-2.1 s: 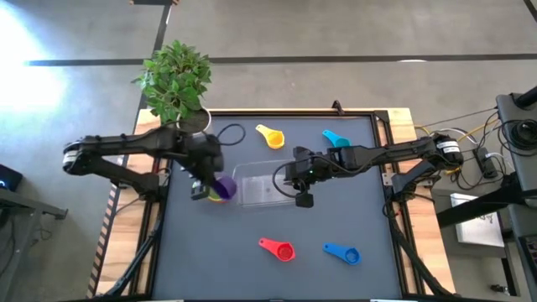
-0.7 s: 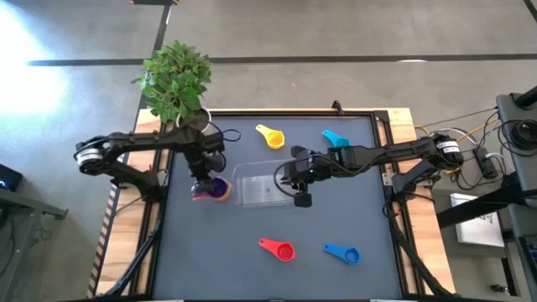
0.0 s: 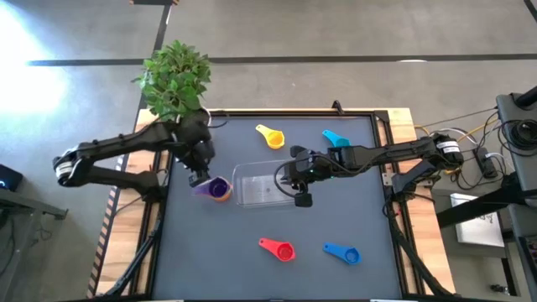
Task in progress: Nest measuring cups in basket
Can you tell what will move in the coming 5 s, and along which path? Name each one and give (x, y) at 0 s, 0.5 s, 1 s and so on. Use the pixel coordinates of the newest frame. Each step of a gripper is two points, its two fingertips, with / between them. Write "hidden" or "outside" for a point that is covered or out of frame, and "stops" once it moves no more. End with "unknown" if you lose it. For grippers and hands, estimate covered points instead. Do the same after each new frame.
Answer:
purple measuring cup: (213, 188) (213, 188) (213, 188) (213, 188) (213, 188) (213, 188) (214, 187) (217, 184) (221, 182) (223, 187) (224, 193)
orange measuring cup: (216, 190) (216, 190) (216, 190) (216, 190) (216, 190) (216, 190) (216, 190) (220, 188) (223, 186) (224, 190) (226, 196)
robot's left gripper: (208, 171)/(209, 178) (204, 175)/(205, 182) (201, 168)/(203, 183) (194, 170)/(197, 187) (199, 169)/(200, 187) (202, 177)/(202, 193) (200, 180)/(202, 196) (202, 175)/(207, 191) (203, 175)/(207, 185) (206, 182)/(206, 183) (206, 184)/(207, 184)

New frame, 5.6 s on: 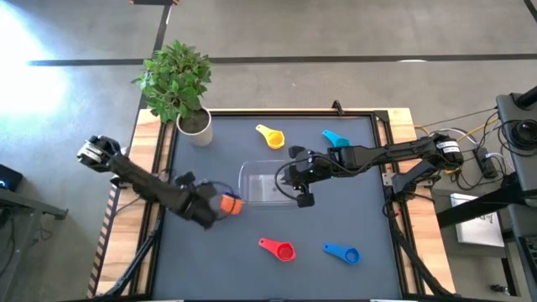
purple measuring cup: (226, 201) (224, 202) (222, 203) (222, 203) (222, 202) (221, 202) (222, 206) (226, 215) (227, 221) (229, 226) (229, 228)
orange measuring cup: (227, 204) (225, 205) (224, 205) (223, 206) (223, 206) (222, 206) (223, 212) (228, 220) (229, 224) (230, 229) (231, 231)
robot's left gripper: (205, 194)/(205, 195) (203, 205)/(203, 205) (201, 198)/(205, 208) (207, 193)/(211, 205) (211, 194)/(214, 207) (216, 201)/(216, 202) (210, 201)/(210, 202) (216, 209)/(216, 212) (216, 217)/(218, 229) (220, 221)/(224, 237) (225, 203)/(226, 215)
robot's right gripper: (281, 182)/(281, 180) (279, 180)/(279, 179) (279, 180)/(278, 178) (279, 180)/(279, 178) (278, 180)/(278, 178) (278, 180)/(278, 178) (276, 179)/(276, 177) (277, 179)/(276, 177) (276, 179)/(276, 177) (278, 180)/(278, 178) (281, 143)/(281, 141)

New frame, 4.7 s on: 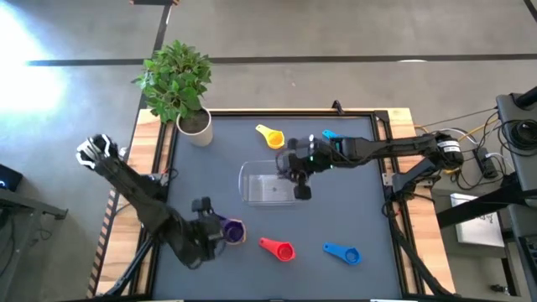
robot's left gripper: (226, 220)/(227, 236) (225, 195)/(225, 205) (221, 185)/(223, 193) (215, 171)/(217, 180) (213, 170)/(216, 177) (219, 176)/(220, 184) (220, 177)/(221, 184) (222, 178)/(223, 186) stops
robot's right gripper: (278, 175)/(278, 173) (284, 128)/(284, 127) (290, 122)/(290, 121) (286, 114)/(287, 113) (276, 120)/(278, 115) (277, 122)/(280, 116) (279, 122)/(283, 117) (280, 124)/(284, 119) (280, 132)/(284, 126) (280, 135)/(284, 130) (280, 136)/(283, 132)

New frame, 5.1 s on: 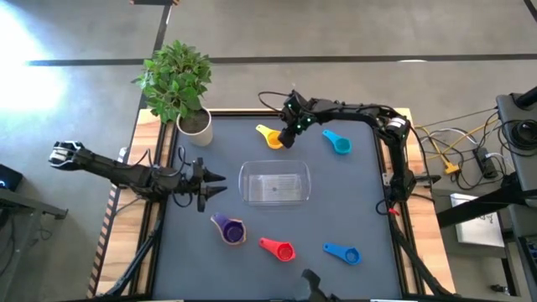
yellow measuring cup: (272, 137) (272, 137) (272, 137) (269, 136) (263, 139) (256, 152) (256, 156) (257, 155) (257, 155) (254, 158) (246, 176)
robot's left gripper: (226, 180)/(227, 187) (226, 180)/(227, 188) (226, 180)/(227, 188) (226, 180)/(228, 188) (228, 168)/(230, 177) (235, 155)/(241, 171) (244, 151)/(250, 165) (247, 154)/(250, 163) (247, 154)/(250, 161) (244, 154)/(247, 161) (236, 167)/(238, 174)
robot's right gripper: (280, 136)/(283, 133) (281, 138)/(283, 135) (281, 136)/(282, 135) (278, 126)/(278, 126) (271, 136)/(271, 136) (265, 144)/(265, 144) (263, 146)/(263, 146) (264, 146)/(264, 146) (264, 146)/(264, 146) (265, 149)/(266, 146) (277, 147)/(278, 140)

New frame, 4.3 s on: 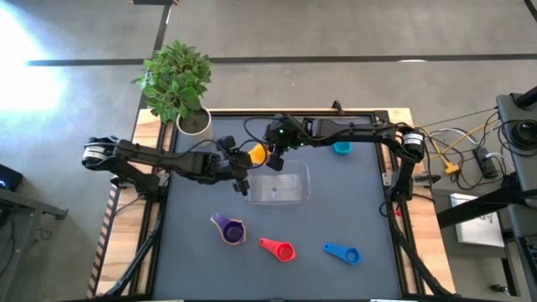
yellow measuring cup: (255, 155) (253, 161) (236, 200) (233, 212) (230, 223) (229, 230) stops
robot's left gripper: (246, 154)/(249, 161) (242, 160)/(244, 167) (227, 194)/(226, 202) (222, 217)/(220, 225) (221, 222)/(218, 230) (215, 213)/(211, 227) (222, 204)/(219, 218) (221, 189)/(219, 204) (223, 181)/(222, 195) stops
robot's right gripper: (263, 147)/(264, 145) (272, 150)/(273, 144) (282, 144)/(284, 138) (287, 140)/(289, 134) (287, 141)/(289, 135) (287, 141)/(289, 135) (290, 137)/(291, 131) (294, 130)/(296, 124) (305, 124)/(308, 120) (314, 124)/(318, 120) (313, 126)/(316, 123)

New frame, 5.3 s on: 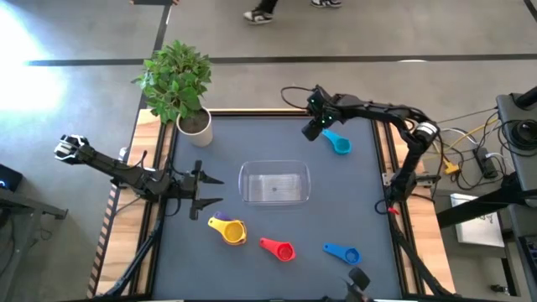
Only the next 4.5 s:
teal measuring cup: (338, 143) (338, 143) (338, 143) (338, 142) (338, 142) (338, 141) (337, 141) (331, 141) (314, 145) (294, 149)
robot's left gripper: (224, 184)/(224, 198) (224, 184)/(224, 198) (224, 184)/(224, 198) (225, 184)/(224, 198) (225, 183)/(224, 197) (225, 183)/(224, 197) (225, 183)/(224, 197) (224, 182)/(224, 196) (223, 170)/(225, 184) (234, 160)/(239, 175)
robot's right gripper: (312, 126)/(315, 122) (314, 128)/(317, 124) (322, 133)/(326, 129) (326, 128)/(329, 125) (337, 137)/(341, 134) (342, 142)/(347, 140) (344, 146)/(348, 143) (340, 141)/(340, 141) (319, 137)/(319, 137) (298, 141)/(298, 141)

